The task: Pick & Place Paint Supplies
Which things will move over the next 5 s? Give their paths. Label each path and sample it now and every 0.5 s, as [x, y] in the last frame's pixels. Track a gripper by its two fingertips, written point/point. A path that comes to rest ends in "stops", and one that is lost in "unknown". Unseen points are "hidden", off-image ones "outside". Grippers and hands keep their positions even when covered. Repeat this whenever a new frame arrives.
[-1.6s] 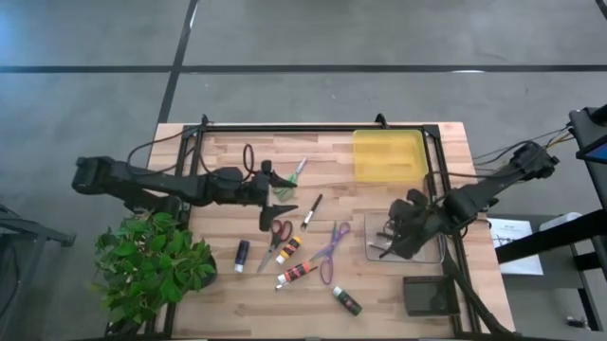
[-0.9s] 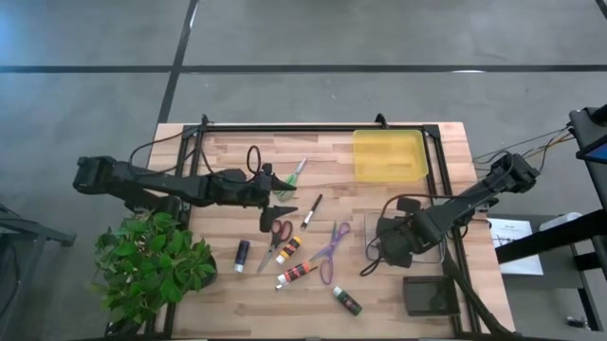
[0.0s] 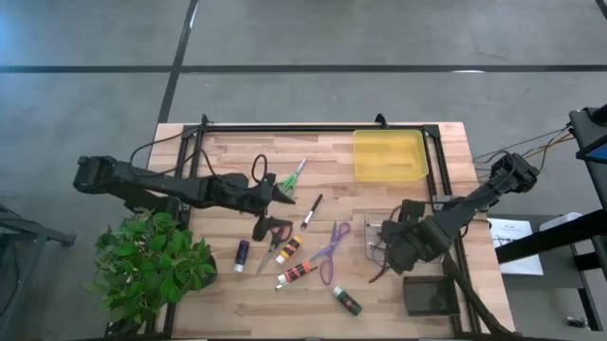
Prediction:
robot's left gripper: [295, 206]/[292, 226] [294, 230]/[286, 251] [294, 257]/[286, 277] [279, 289]/[269, 306] [273, 289]/[271, 298] [274, 288]/[273, 295] [277, 291]/[276, 299] [276, 291]/[276, 299] [275, 293]/[275, 301] [276, 295]/[277, 302] [280, 292]/[280, 292]
robot's right gripper: [394, 239]/[397, 224] [383, 236]/[388, 221] stops

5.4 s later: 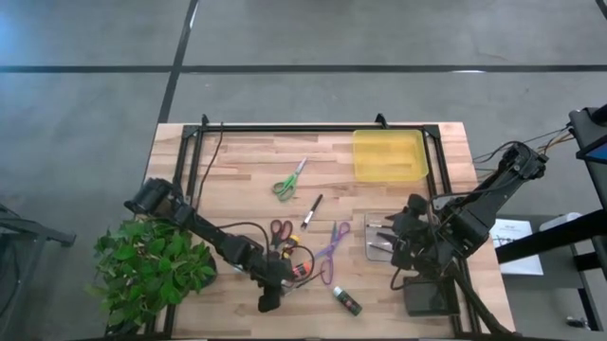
thin paintbrush: [303, 282] [314, 281] [325, 279] [334, 278] [333, 280] [334, 280] [343, 276] [380, 256] [399, 242] stops
robot's left gripper: [283, 293]/[283, 293] [293, 296]/[293, 296] [308, 287]/[308, 287] [311, 283]/[311, 283] [315, 284]/[315, 284] [316, 285]/[316, 285] [317, 277]/[312, 287] [313, 261]/[307, 276] [310, 260]/[303, 275] [309, 260]/[303, 275] [309, 252]/[305, 268]
robot's right gripper: [380, 235]/[385, 219] [373, 243]/[375, 226] [359, 264]/[357, 247] [347, 283]/[343, 267] [345, 282]/[342, 269] [344, 277]/[344, 276] [351, 268]/[351, 267] [386, 256]/[386, 256] [406, 243]/[406, 243] [405, 242]/[406, 238] [404, 245]/[406, 235]

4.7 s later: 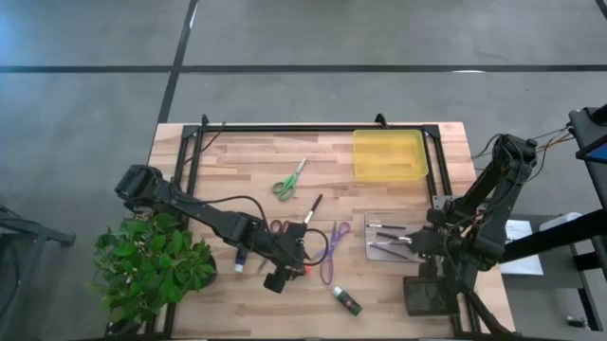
thick black-handled paintbrush: [311, 212] [311, 212] [311, 212] [314, 214] [322, 220] [331, 231] [340, 246] [340, 251] [340, 253] [340, 252] [358, 248]
robot's left gripper: [309, 260]/[303, 275] [309, 228]/[310, 244] [304, 217]/[311, 229] [303, 220]/[306, 227] [304, 226]/[304, 226] [315, 233]/[315, 234] [322, 249]/[322, 249] [323, 252]/[323, 252] [324, 253]/[324, 253] [324, 251]/[324, 255] [313, 223]/[314, 240]
robot's right gripper: [405, 243]/[406, 237] [404, 245]/[406, 234] [403, 246]/[406, 235] [402, 246]/[405, 236] [402, 248]/[404, 238] [394, 269]/[394, 256] [364, 265]/[364, 252] [352, 259]/[350, 247] [352, 255]/[351, 247] [351, 252]/[351, 250] [366, 246]/[366, 244]

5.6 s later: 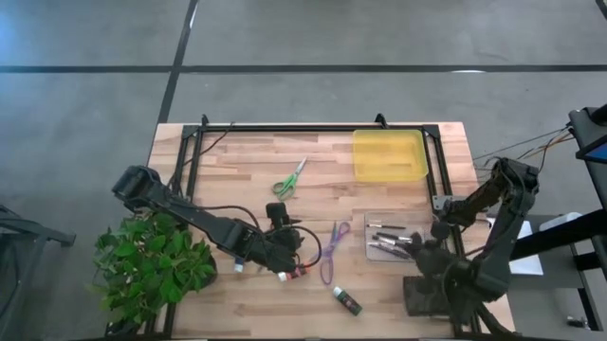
robot's left gripper: [301, 220]/[304, 236] [301, 220]/[304, 236] [301, 220]/[304, 236] [289, 219]/[292, 235] [289, 240]/[289, 256] [288, 254]/[285, 271] [276, 251]/[275, 268] [278, 244]/[278, 261] [274, 220]/[280, 233] [268, 219]/[271, 226] [268, 219]/[272, 225]

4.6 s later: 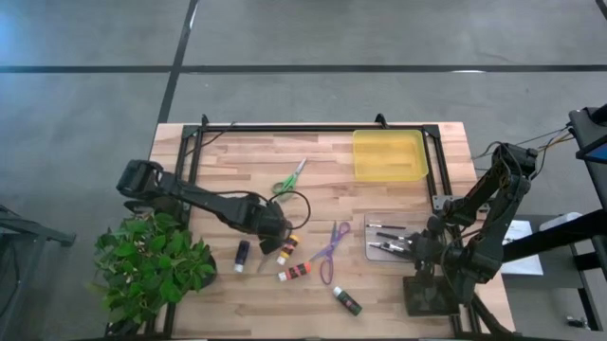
red-handled scissors: [274, 243] [274, 243] [274, 243] [275, 241] [285, 226] [291, 224] [290, 223] [289, 223] [289, 224] [291, 217] [291, 214]
robot's left gripper: [267, 220]/[270, 226] [270, 219]/[274, 225] [273, 220]/[276, 226] [274, 222]/[275, 223] [288, 206]/[288, 206] [300, 207]/[300, 207] [300, 221]/[300, 228] [280, 221]/[281, 228] [276, 227]/[277, 233] [277, 226]/[277, 227] [279, 223]/[279, 223]
robot's right gripper: [401, 253]/[405, 239] [401, 253]/[405, 239] [401, 254]/[404, 240] [401, 254]/[404, 240] [395, 254]/[398, 239] [391, 256]/[395, 240] stops

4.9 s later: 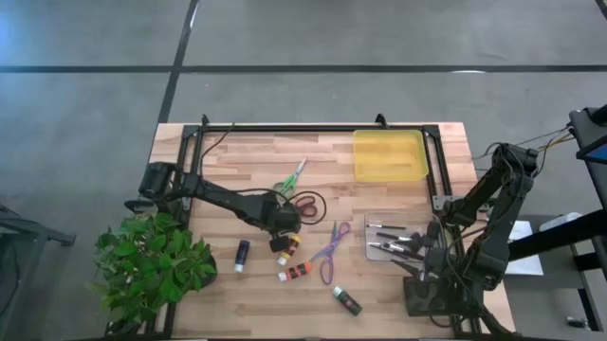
red-handled scissors: [291, 214] [292, 213] [292, 212] [292, 212] [295, 209] [298, 203] [298, 200] [300, 200] [301, 201] [303, 201] [304, 194]
robot's left gripper: [279, 223]/[279, 223] [282, 220]/[282, 220] [285, 219]/[285, 220] [282, 215]/[286, 226] [281, 218]/[284, 226] [287, 215]/[287, 215] [291, 212]/[291, 212] [309, 204]/[311, 211] [319, 194]/[320, 199] [315, 193]/[316, 198] [312, 198]/[312, 199]

